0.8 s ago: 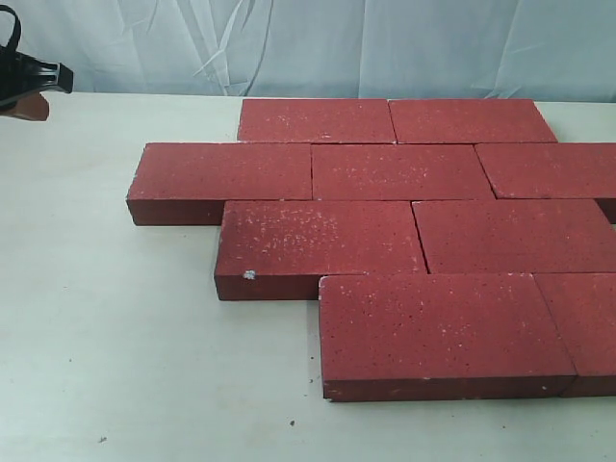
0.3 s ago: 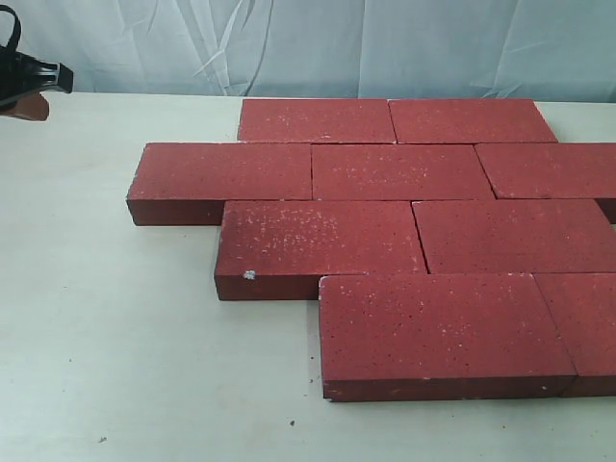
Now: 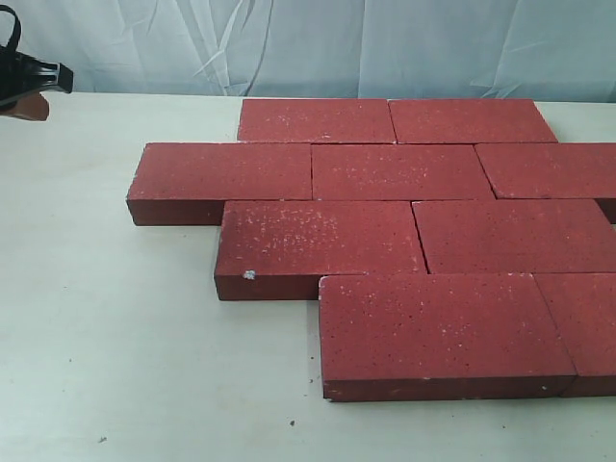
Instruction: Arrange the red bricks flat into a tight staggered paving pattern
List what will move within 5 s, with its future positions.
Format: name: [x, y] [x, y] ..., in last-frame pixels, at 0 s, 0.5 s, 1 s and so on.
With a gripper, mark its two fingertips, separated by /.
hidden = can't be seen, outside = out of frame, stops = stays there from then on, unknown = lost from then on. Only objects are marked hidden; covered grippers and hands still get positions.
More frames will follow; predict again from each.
robot's left gripper: [47, 112]/[47, 112] [47, 111]/[47, 111] [47, 111]/[47, 111] [47, 111]/[47, 111] [47, 111]/[47, 111] [47, 111]/[47, 111] [47, 111]/[47, 111] [47, 111]/[47, 111] [9, 69]/[9, 69] outside outside

